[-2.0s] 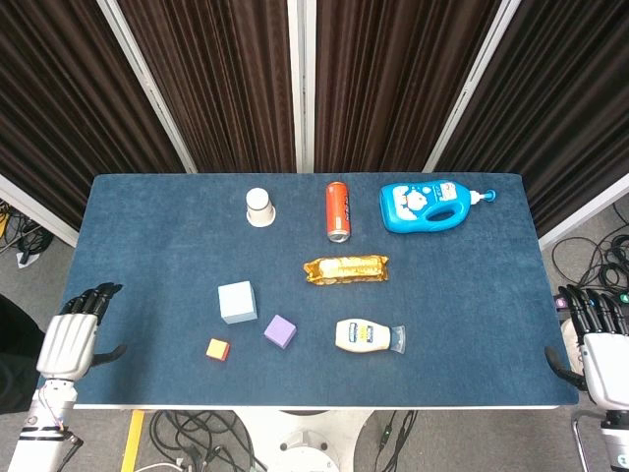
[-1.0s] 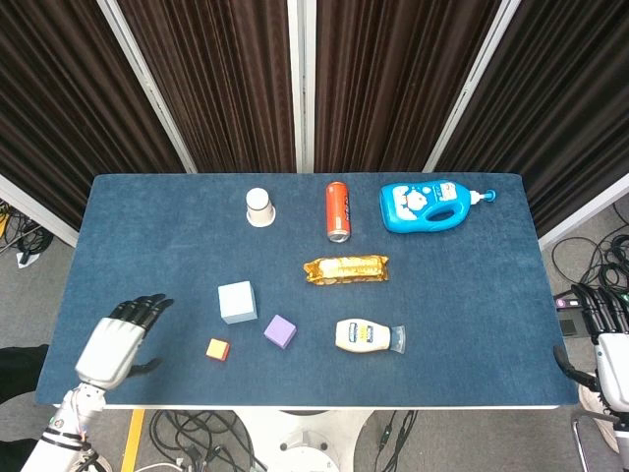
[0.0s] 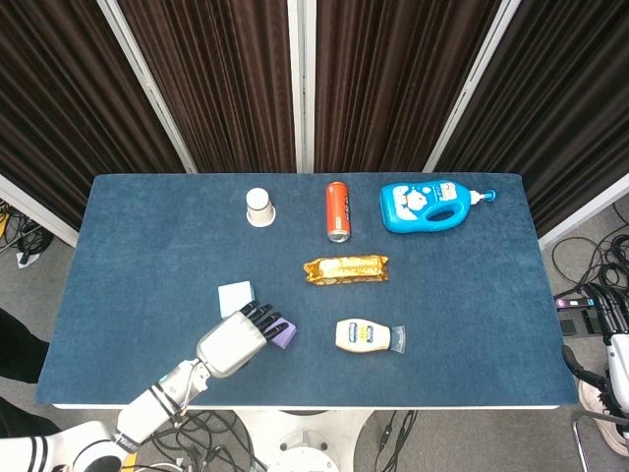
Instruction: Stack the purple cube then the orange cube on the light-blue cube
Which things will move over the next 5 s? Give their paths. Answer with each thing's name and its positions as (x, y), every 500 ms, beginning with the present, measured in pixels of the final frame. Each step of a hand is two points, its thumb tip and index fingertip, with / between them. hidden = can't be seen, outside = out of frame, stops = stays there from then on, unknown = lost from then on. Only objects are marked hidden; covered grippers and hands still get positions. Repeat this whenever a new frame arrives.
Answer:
purple cube: (280, 331) (280, 331) (280, 331) (280, 331) (281, 332) (285, 335) (282, 312) (245, 293) (229, 294) (232, 294) (237, 296)
left robot hand: (254, 358)/(288, 325) (279, 349)/(307, 327) (276, 345)/(309, 322) (276, 346)/(308, 324) (273, 344)/(304, 321) (276, 345)/(309, 322) (274, 325)/(303, 292) (242, 307)/(260, 269) (229, 308)/(240, 268) (233, 308)/(244, 269) (238, 309)/(250, 271)

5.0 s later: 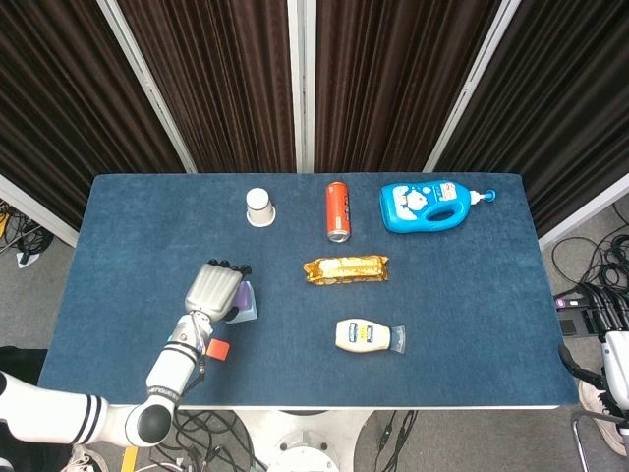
orange cube: (218, 350) (218, 350) (218, 350) (218, 350) (218, 350) (218, 350) (218, 350) (218, 350) (218, 350) (206, 346) (162, 309)
left robot hand: (238, 309)/(250, 271) (240, 310)/(252, 273) (232, 315)/(248, 262) (183, 327)/(194, 277) (177, 359)/(189, 319) (210, 372)/(224, 339) (215, 367)/(230, 339) (216, 361)/(230, 335) (216, 361)/(230, 339) (209, 358)/(216, 335) (166, 321)/(171, 297)
right robot hand: (561, 344)/(578, 284) (561, 345)/(577, 285) (561, 347)/(578, 286) (559, 347)/(575, 287) (554, 346)/(570, 286) stops

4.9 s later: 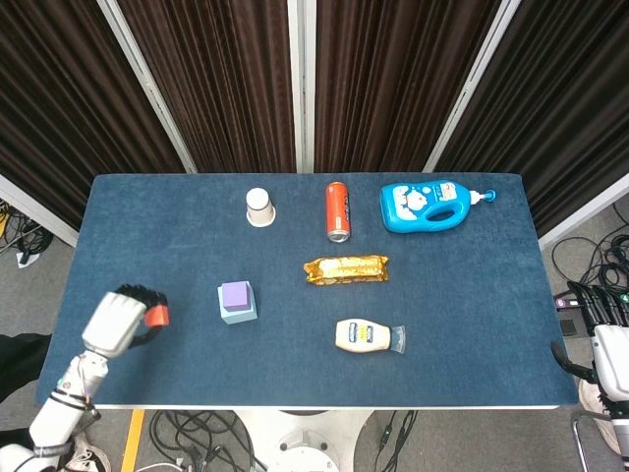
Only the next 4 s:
orange cube: (156, 315) (187, 286) (212, 284) (223, 288) (234, 290) stops
left robot hand: (160, 326)/(165, 303) (190, 297)/(197, 274) (215, 295)/(222, 272) (227, 298)/(232, 276) (237, 300)/(243, 279) (236, 302)/(242, 280) (236, 304)/(245, 275) (216, 320)/(236, 261) (156, 325)/(172, 266)

